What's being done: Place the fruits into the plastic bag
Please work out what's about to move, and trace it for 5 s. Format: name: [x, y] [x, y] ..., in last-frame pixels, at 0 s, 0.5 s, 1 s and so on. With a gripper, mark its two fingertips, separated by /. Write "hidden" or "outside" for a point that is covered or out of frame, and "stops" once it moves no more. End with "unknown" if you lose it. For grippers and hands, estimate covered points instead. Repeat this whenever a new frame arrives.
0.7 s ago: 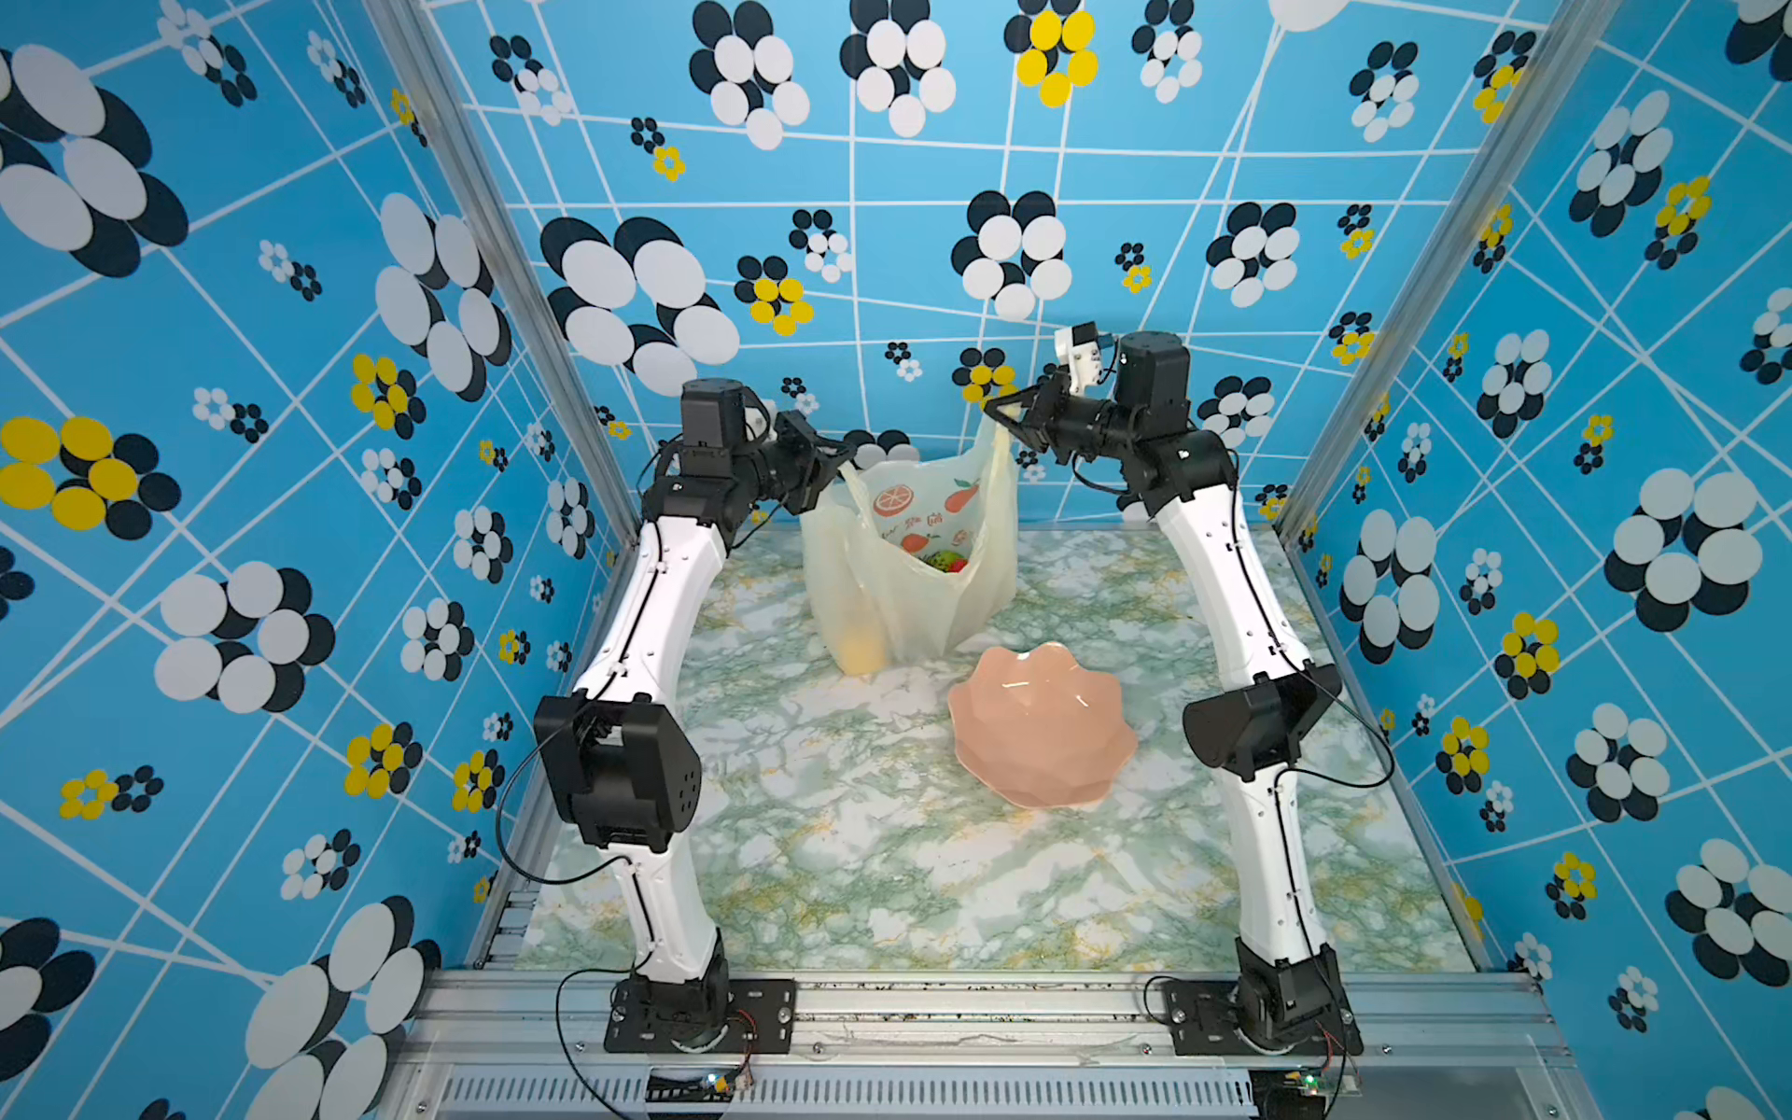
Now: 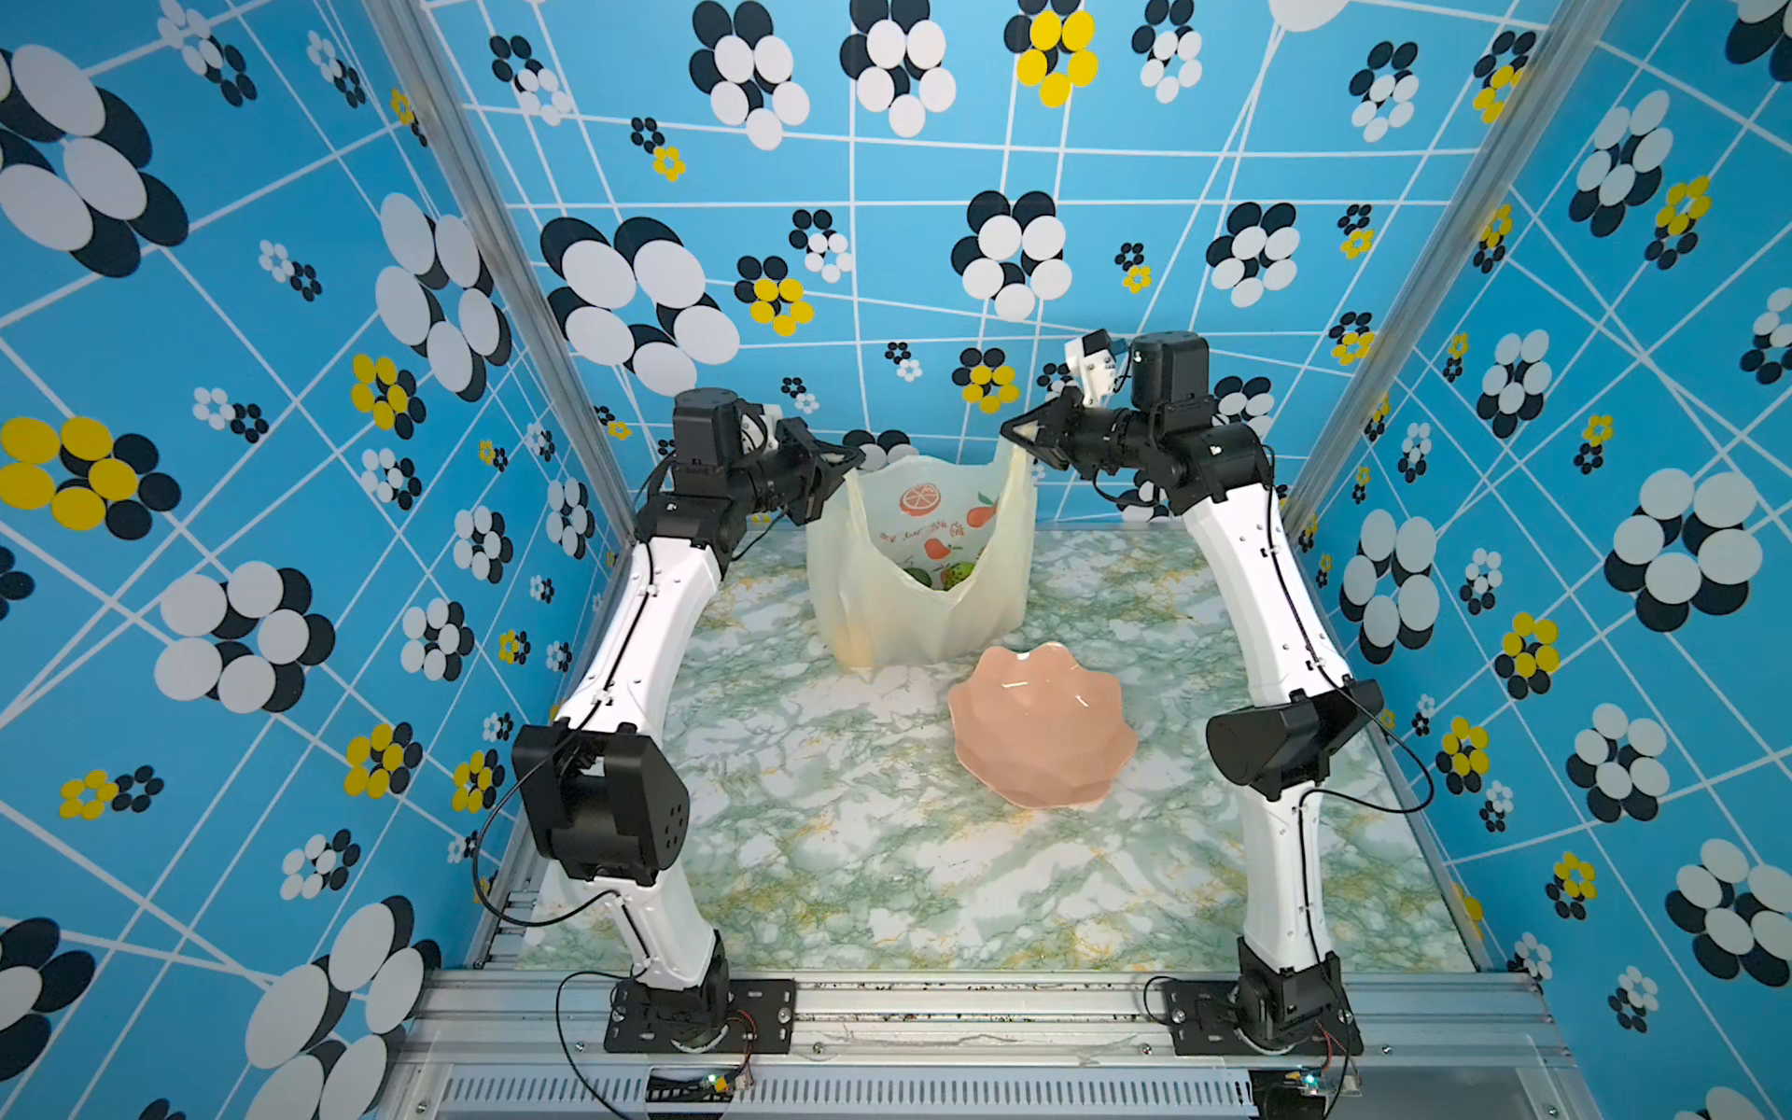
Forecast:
left gripper: [860, 454]/[860, 459] [874, 456]/[874, 462] [876, 454]/[876, 460] [876, 470]/[860, 508] [861, 469]/[831, 529] [834, 475]/[805, 531] [806, 496]/[784, 538] [778, 524]/[768, 557] [754, 576]/[769, 623] [747, 613]/[768, 679] [745, 639]/[773, 702]
right gripper: [1000, 426]/[1000, 431] [1002, 440]/[1004, 445] [1007, 438]/[1007, 444] [1006, 450]/[1010, 457] [1005, 455]/[1016, 468] [1021, 462]/[1035, 481] [1046, 476]/[1060, 498] [1075, 496]/[1090, 531] [1125, 538]/[1136, 617] [1188, 587]/[1179, 664] [1194, 654]/[1179, 720]

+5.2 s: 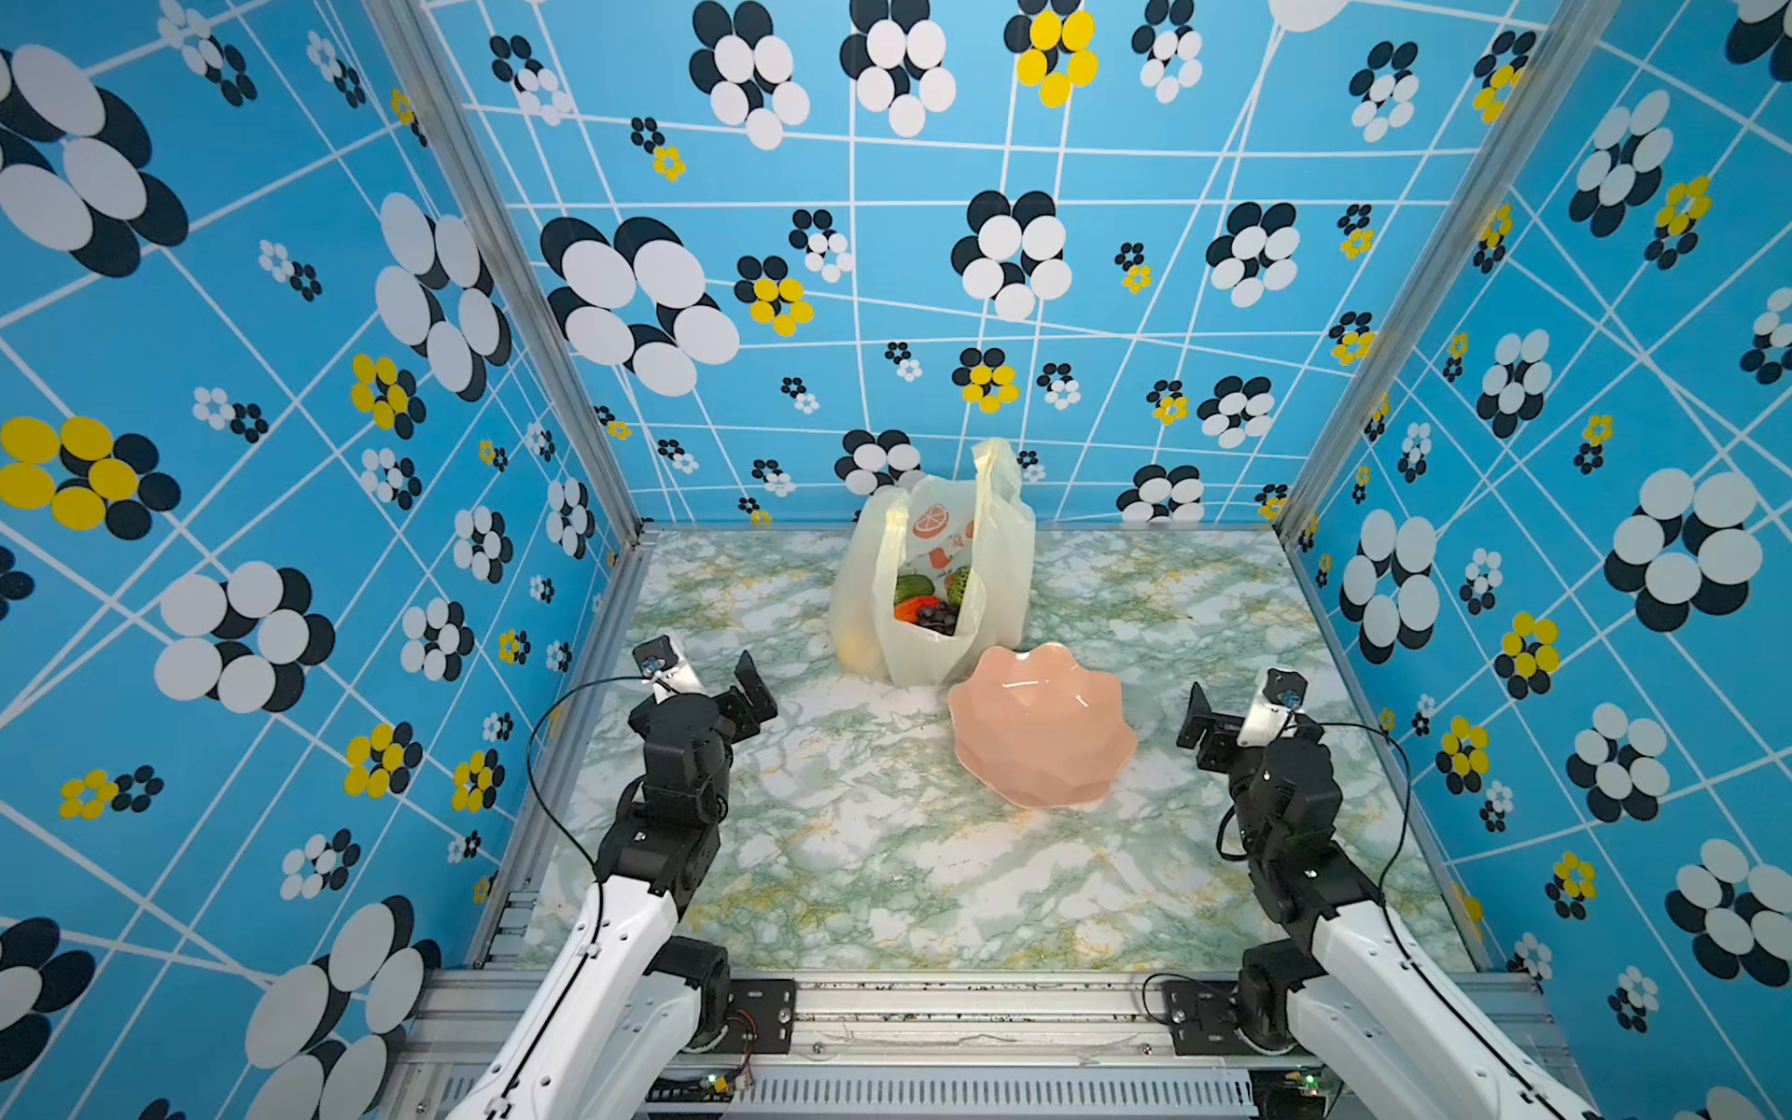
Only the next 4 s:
left gripper: [745, 650]/[776, 711] [746, 659]/[773, 707] [755, 664]/[774, 712] [767, 669]/[780, 717] [778, 671]/[791, 722] [764, 676]/[723, 711] [763, 670]/[740, 711] [770, 663]/[784, 717] [770, 661]/[784, 717]
right gripper: [1196, 680]/[1179, 742] [1197, 675]/[1178, 731] [1191, 677]/[1175, 730] [1184, 674]/[1173, 727] [1184, 672]/[1173, 725] [1184, 672]/[1173, 725] [1184, 672]/[1173, 725] [1178, 668]/[1167, 721] [1168, 661]/[1156, 714]

